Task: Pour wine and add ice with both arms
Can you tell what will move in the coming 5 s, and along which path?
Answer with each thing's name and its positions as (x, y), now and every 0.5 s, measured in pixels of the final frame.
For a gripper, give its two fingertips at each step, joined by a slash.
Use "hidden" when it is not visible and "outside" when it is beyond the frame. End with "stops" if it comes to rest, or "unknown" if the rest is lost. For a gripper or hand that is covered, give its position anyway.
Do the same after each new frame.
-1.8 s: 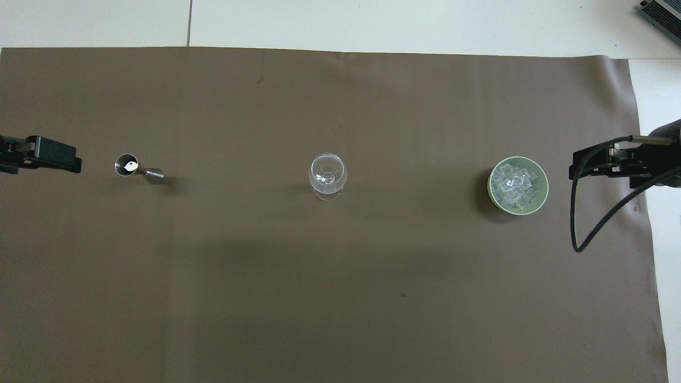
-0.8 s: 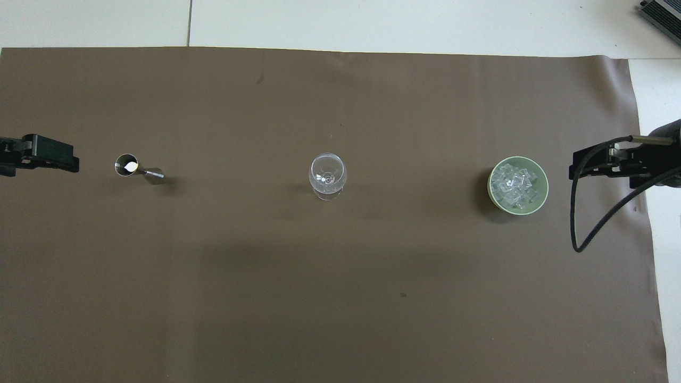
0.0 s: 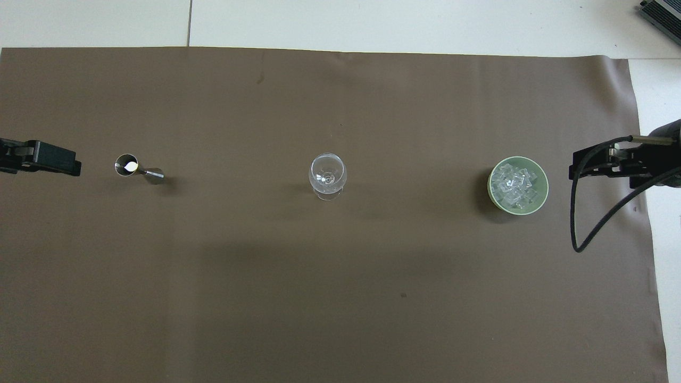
robot's left gripper: (74, 168)/(15, 167) (73, 168)/(14, 167) (68, 169)/(7, 167) (67, 169)/(7, 167) (67, 173)/(6, 171) (67, 177)/(6, 176) (75, 162)/(19, 163) (78, 150)/(25, 152) (101, 142)/(55, 146) (88, 136)/(57, 158) (78, 126)/(65, 165)

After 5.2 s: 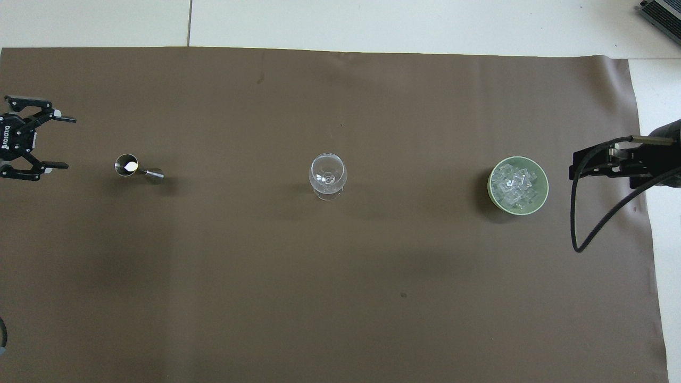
robot's left gripper: (71, 120)/(65, 163) (57, 121)/(59, 165) (57, 120)/(63, 163) (65, 128)/(73, 169) (92, 146)/(99, 183) (112, 156)/(121, 191) (124, 159)/(135, 194) (127, 159)/(140, 191) (130, 155)/(144, 186) (133, 156)/(145, 183) (137, 159)/(146, 178)

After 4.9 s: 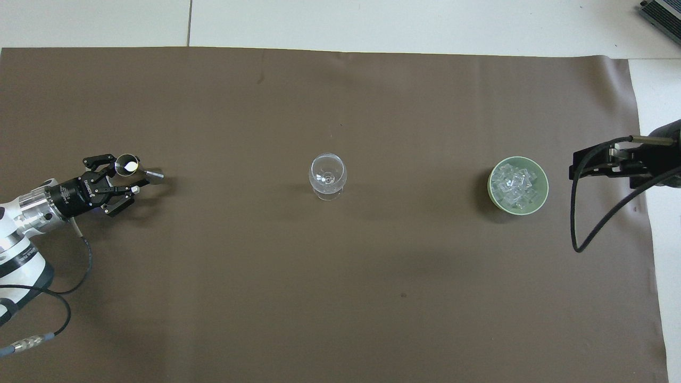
steel jigger: (137, 169) (136, 167) (128, 163) (116, 151) (128, 127) (166, 112) (218, 109) (277, 128) (290, 138) stops
robot's left gripper: (137, 159)/(147, 179) (142, 163)/(145, 170) (134, 161)/(138, 168) (122, 147)/(126, 155) (135, 121)/(140, 130) (168, 108)/(172, 117) (216, 105)/(222, 115) (268, 124)/(273, 134) (280, 132)/(285, 142) (280, 133)/(284, 143) (281, 128)/(284, 137)

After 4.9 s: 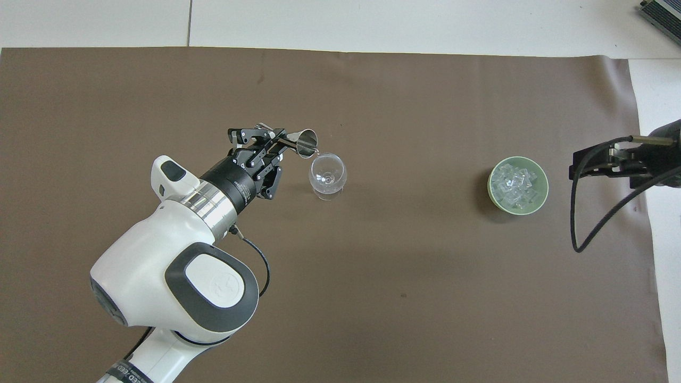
steel jigger: (292, 139) (293, 136) (296, 136) (293, 136) (292, 136) (294, 137) (296, 138) (298, 139) (300, 144) (289, 133) (266, 126)
robot's left gripper: (280, 129)/(284, 138) (285, 123)/(288, 133) (292, 127)/(293, 136) (288, 126)/(288, 135) (287, 126)/(287, 134) (291, 127)/(288, 135) (295, 128)/(291, 135) (297, 130)/(293, 136) (299, 134)/(296, 141) (285, 122)/(285, 131) (258, 113)/(260, 122)

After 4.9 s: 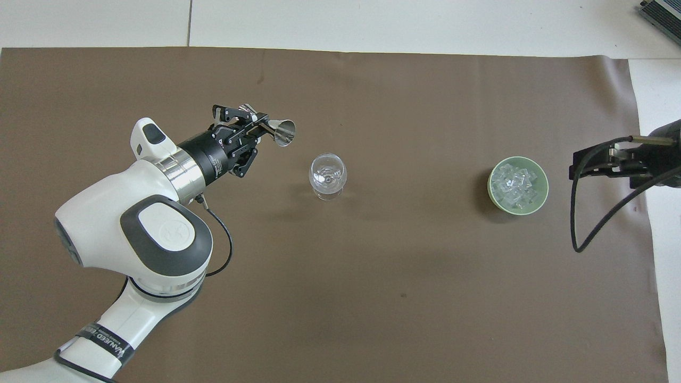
steel jigger: (270, 127) (239, 125) (210, 135) (179, 154) (140, 168) (122, 177) (121, 176) (120, 176) (119, 179) stops
robot's left gripper: (262, 114)/(264, 123) (231, 113)/(234, 123) (206, 124)/(209, 134) (179, 146)/(181, 156) (146, 165)/(147, 174) (130, 175)/(131, 183) (129, 177)/(130, 185) (126, 174)/(127, 181) (125, 174)/(127, 187) (90, 165)/(96, 202) (66, 143)/(69, 186)
robot's right gripper: (630, 181)/(574, 173) (630, 181)/(574, 173) (630, 181)/(574, 173) (630, 181)/(574, 173) (630, 181)/(574, 173) (631, 181)/(574, 172) (630, 177)/(574, 170) (588, 170)/(540, 170) (556, 178)/(514, 181) (544, 178)/(505, 181) (536, 173)/(498, 175)

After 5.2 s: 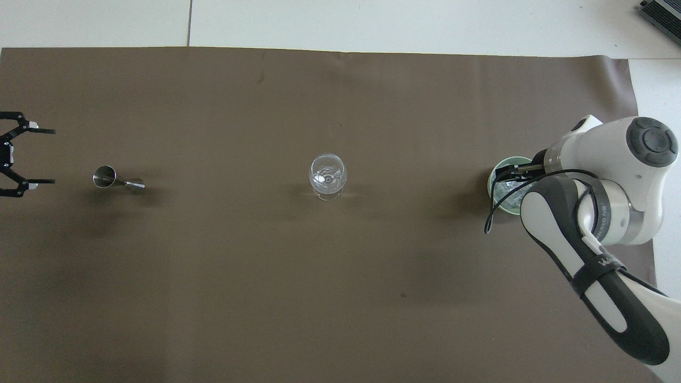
clear ice cube: (511, 183) (511, 183) (511, 183) (511, 183) (511, 183) (511, 183) (511, 183) (511, 183) (511, 182) (517, 170) (520, 151)
robot's left gripper: (54, 134)/(53, 179) (40, 116)/(31, 164) (40, 113)/(16, 156) (51, 124)/(3, 146) (52, 142)/outside (34, 179)/outside (34, 185)/outside (8, 187)/outside (13, 192)/outside (36, 175)/outside (61, 165)/(4, 168)
robot's right gripper: (534, 174)/(499, 176) (533, 182)/(502, 184) (534, 183)/(508, 184) (533, 182)/(509, 184) (530, 179)/(507, 180) (529, 174)/(507, 176) (528, 175)/(507, 176) (522, 175)/(510, 176) (521, 176)/(512, 177) (531, 162)/(522, 162) (524, 141)/(513, 140)

